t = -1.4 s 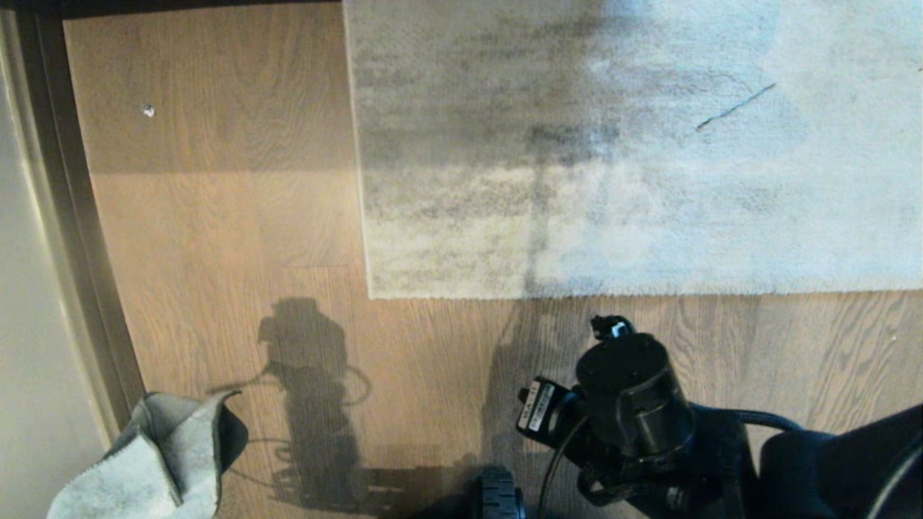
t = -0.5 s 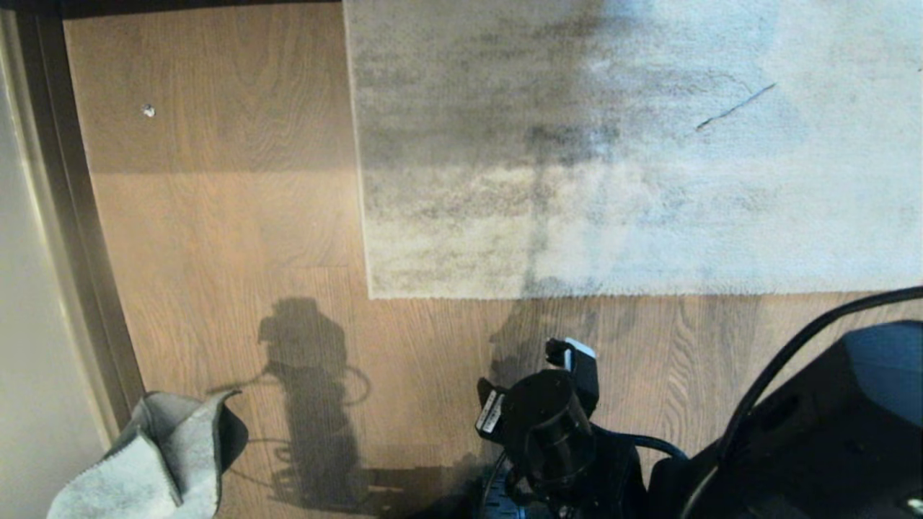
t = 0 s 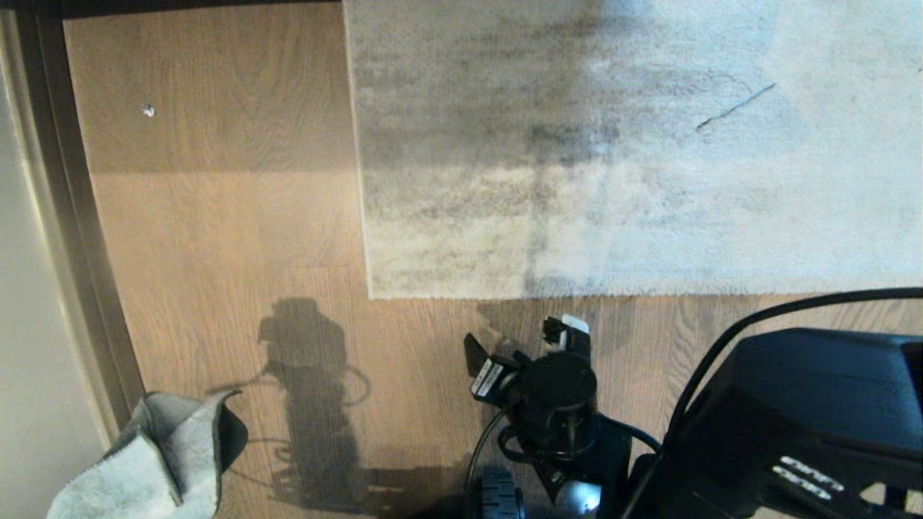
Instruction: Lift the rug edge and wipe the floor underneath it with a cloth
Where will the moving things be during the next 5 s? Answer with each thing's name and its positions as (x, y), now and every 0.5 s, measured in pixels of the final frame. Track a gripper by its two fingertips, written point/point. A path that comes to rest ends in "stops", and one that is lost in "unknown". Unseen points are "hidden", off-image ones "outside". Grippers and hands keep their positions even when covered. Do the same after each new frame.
robot's right gripper: (451, 339)/(500, 354) (445, 326)/(495, 344) (444, 319)/(495, 336) (444, 292)/(494, 312) (439, 270)/(488, 293) (427, 281)/(477, 301) (419, 291)/(470, 310) (420, 288)/(470, 306) (429, 257)/(478, 278) (439, 237)/(490, 261) (435, 218)/(491, 248)

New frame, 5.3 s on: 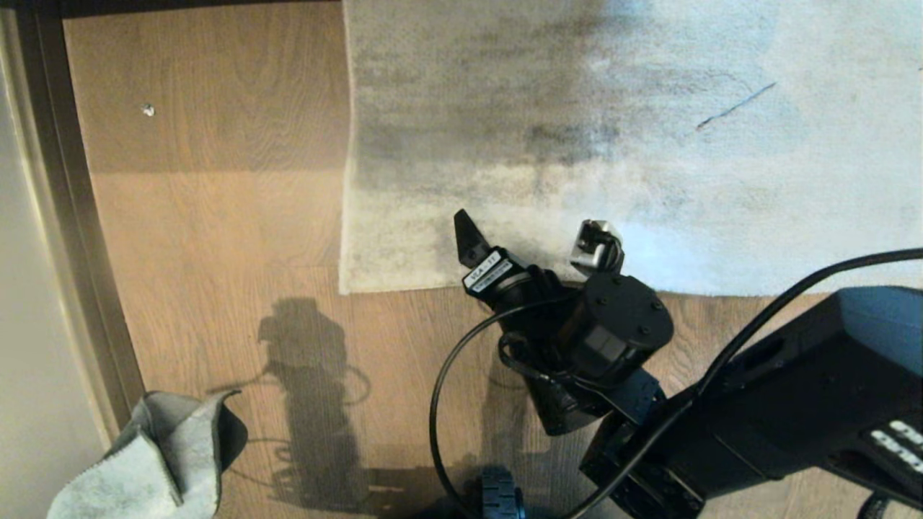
beige and gray rug: (635, 146) (635, 147) (635, 148) (636, 148) (636, 148) (636, 147) (636, 146) (637, 145) (643, 142) (650, 139) (658, 136)
robot's right gripper: (440, 214)/(493, 248) (454, 216)/(490, 263) (441, 228)/(473, 272) (453, 217)/(469, 267) (454, 201)/(458, 255) (454, 217)/(454, 252) (454, 238)/(454, 246) (460, 238)/(460, 246) (479, 211)/(479, 220) (498, 192)/(497, 201) (519, 175)/(518, 184)

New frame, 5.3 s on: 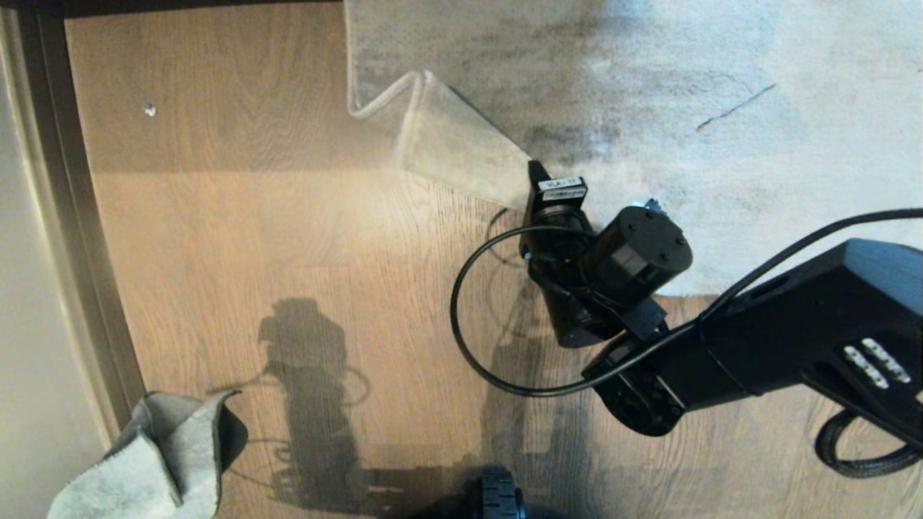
robot's right gripper: (528, 167)/(527, 176) (535, 155)/(533, 165) (543, 132)/(540, 143) (553, 112)/(549, 123) (544, 104)/(541, 115) (543, 102)/(540, 113) (540, 98)/(537, 109) (544, 84)/(541, 97) (560, 66)/(554, 79) (571, 59)/(564, 73) (579, 60)/(571, 75)

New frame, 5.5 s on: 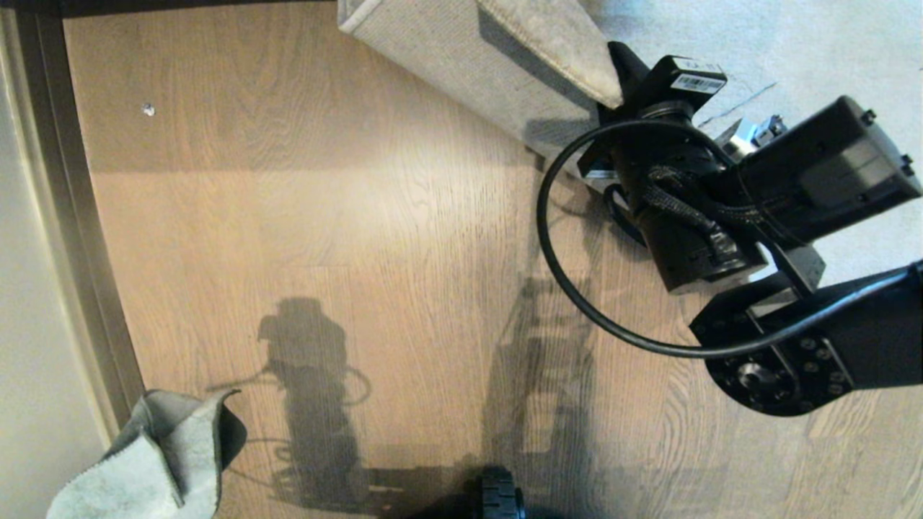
gray cleaning cloth: (151, 467) (151, 466) (147, 460) (142, 453) (159, 388) (266, 310) (365, 265) (424, 253) (454, 239) (462, 218) (420, 196)
robot's left gripper: outside outside outside outside (67, 428)/(73, 429) (218, 319)/(221, 320) (340, 269)/(343, 270) (423, 263)/(426, 264) (467, 251)/(470, 252) (465, 207)/(468, 206) (411, 175)/(414, 174)
robot's right gripper: (588, 48)/(579, 64) (592, 54)/(583, 68) (587, 64)/(579, 78) (583, 69)/(575, 83) (574, 69)/(567, 83) (566, 60)/(559, 74) (565, 64)/(558, 77) (578, 66)/(572, 78) (589, 68)/(582, 80) stops

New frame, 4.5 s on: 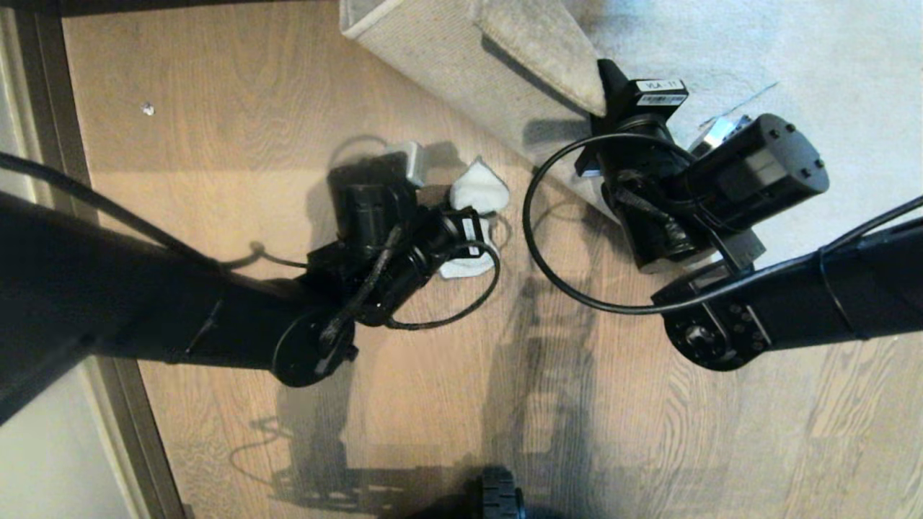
gray cleaning cloth: (464, 219) (423, 198) (380, 194) (342, 222) (380, 281) (421, 333) (483, 274) (467, 236) (395, 197) (306, 226) (336, 344)
robot's left gripper: (467, 211)/(470, 210) (416, 177)/(418, 176) (336, 159)/(339, 159) (288, 230)/(291, 229) (306, 324)/(309, 324) (397, 360)/(400, 361) (484, 297)/(487, 298) (474, 215)/(477, 214) (347, 173)/(350, 172) (248, 226)/(251, 225) (286, 358)/(289, 359)
robot's right gripper: (591, 69)/(585, 81) (591, 72)/(585, 84) (588, 76)/(583, 88) (587, 78)/(582, 90) (587, 79)/(581, 90) (584, 84)/(578, 95) (584, 90)/(579, 101) (593, 93)/(588, 105) stops

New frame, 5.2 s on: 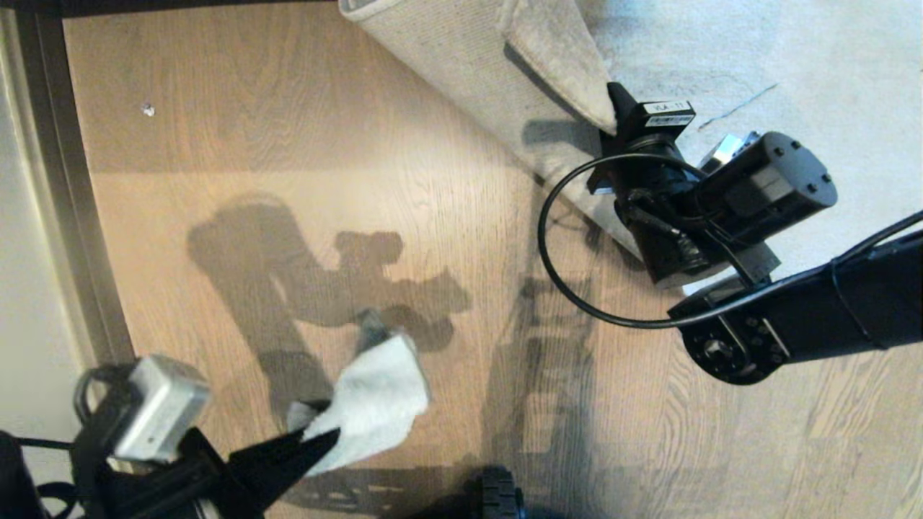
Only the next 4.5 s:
gray cleaning cloth: (368, 399) (459, 352) (524, 304) (494, 256) (410, 222) (345, 256) (368, 337) (450, 337) (499, 301) (489, 250)
robot's left gripper: (333, 432)/(336, 434) (440, 417)/(443, 420) (527, 328)/(531, 329) (471, 255)/(474, 255) (357, 200)/(360, 200) (279, 272)/(282, 272) (338, 367)/(342, 369) (437, 392)/(440, 394) (498, 331)/(502, 332) (471, 245)/(474, 245)
robot's right gripper: (598, 99)/(593, 110) (604, 98)/(599, 109) (610, 98)/(605, 109) (611, 100)/(606, 110) (610, 106)/(605, 117) (610, 107)/(605, 118) (611, 113)/(606, 123) stops

